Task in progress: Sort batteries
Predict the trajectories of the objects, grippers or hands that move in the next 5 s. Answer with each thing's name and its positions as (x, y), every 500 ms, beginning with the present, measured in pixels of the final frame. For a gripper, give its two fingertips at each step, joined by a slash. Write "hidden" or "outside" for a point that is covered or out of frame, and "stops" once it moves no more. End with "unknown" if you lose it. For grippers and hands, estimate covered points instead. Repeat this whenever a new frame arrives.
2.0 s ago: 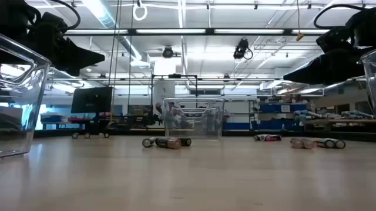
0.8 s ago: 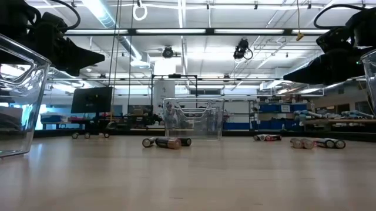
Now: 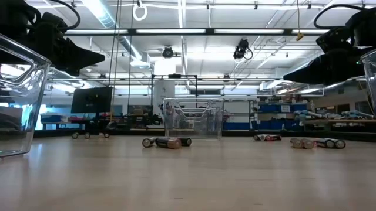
red battery: (273, 138) (273, 138) (273, 138) (273, 138) (273, 138) (273, 138) (273, 138) (274, 138) (277, 138) (280, 138) (283, 138)
robot's right gripper: (284, 79)/(283, 79) (284, 79)/(283, 79) (283, 43)/(283, 43) (273, 47)/(273, 47) (273, 93)/(274, 93) (276, 126)/(276, 126) (268, 129)/(268, 128) (272, 137)/(272, 137) (280, 123)/(281, 123) (288, 130)/(290, 129) (289, 144)/(289, 142)

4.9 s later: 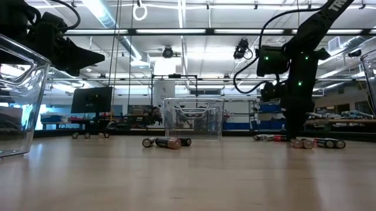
red battery: (283, 138) (283, 138) (286, 116) (357, 39) hidden hidden hidden hidden hidden hidden hidden
robot's right gripper: (288, 142)/(289, 140) (288, 140)/(288, 140) (292, 112)/(293, 112) outside outside outside outside outside outside outside (346, 10)/(346, 10)

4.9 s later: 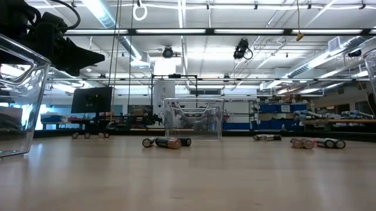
robot's left gripper: (104, 58)/(103, 58) (104, 58)/(103, 58) (104, 46)/(103, 46) (109, 46)/(109, 46) (90, 74)/(90, 73) (73, 95)/(73, 95) (71, 107)/(71, 107) (77, 118)/(71, 119) (76, 127)/(68, 127) (77, 131)/(68, 132) (74, 136)/(65, 136)
robot's right gripper: outside (267, 54)/(267, 54) (232, 93)/(232, 93) (231, 105)/(231, 105) (233, 81)/(233, 81) (236, 79)/(236, 79) (237, 80)/(237, 80) (239, 81)/(239, 81) stops

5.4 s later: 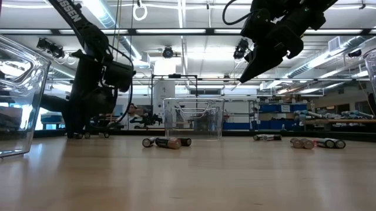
silver and black battery: (77, 136) (91, 103) (53, 53) hidden hidden hidden hidden hidden hidden hidden hidden
robot's left gripper: (74, 134)/(71, 134) (93, 99)/(90, 99) (51, 55)/(47, 53) outside outside outside outside outside (74, 14)/(74, 14) (140, 2)/(140, 2) (154, 50)/(154, 50)
robot's right gripper: (241, 81)/(241, 81) (241, 81)/(241, 81) (234, 76)/(234, 76) (231, 75)/(231, 75) (230, 74)/(230, 74) (230, 74)/(230, 74) (230, 74)/(230, 74) (230, 74)/(230, 74) (227, 70)/(227, 70) stops

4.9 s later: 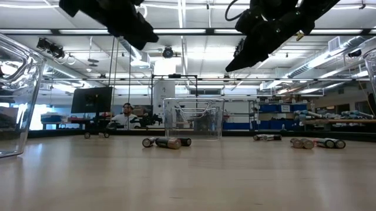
black battery: (182, 142) (182, 142) (182, 142) (182, 142) (182, 142) (184, 142) (186, 141) (188, 103) (190, 72) (197, 111) (200, 130)
clear plastic bin: (193, 119) (193, 119) (193, 119) (193, 119) (193, 119) (193, 119) (193, 119) (193, 119) (193, 119) (193, 119) (203, 119)
robot's left gripper: (154, 42)/(154, 42) (155, 61)/(155, 61) (155, 77)/(155, 77) (166, 74)/(166, 74) (168, 72)/(168, 72) (168, 72)/(168, 72) (168, 73)/(168, 73) (168, 58)/(168, 58) (167, 52)/(167, 52) stops
robot's right gripper: (226, 70)/(226, 70) (222, 80)/(221, 80) (215, 82)/(215, 83) (197, 85)/(200, 88) (183, 121)/(189, 124) (180, 143)/(187, 144) (190, 150)/(192, 150) (201, 107)/(202, 107) (189, 74)/(190, 74) (193, 117)/(194, 117) (196, 129)/(198, 129)

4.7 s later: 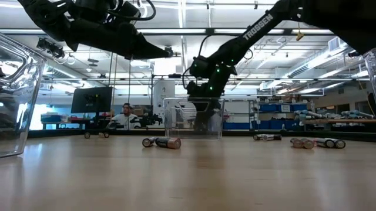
clear plastic bin: (193, 119) (210, 118) (211, 119) (211, 119) (211, 119) (211, 119) (215, 119) stops
clear plastic bin: (374, 86) (374, 86) (374, 86) (374, 86) (374, 86) (374, 86) (371, 90) (369, 94) stops
robot's right gripper: (196, 127)/(198, 127) (196, 128)/(198, 128) (198, 129)/(202, 129) (201, 101)/(201, 101) (228, 105)/(228, 105) (223, 105)/(223, 105) (225, 115)/(225, 115) (202, 108)/(202, 108) (186, 102)/(186, 102) (179, 100)/(179, 100) (222, 81)/(223, 81)

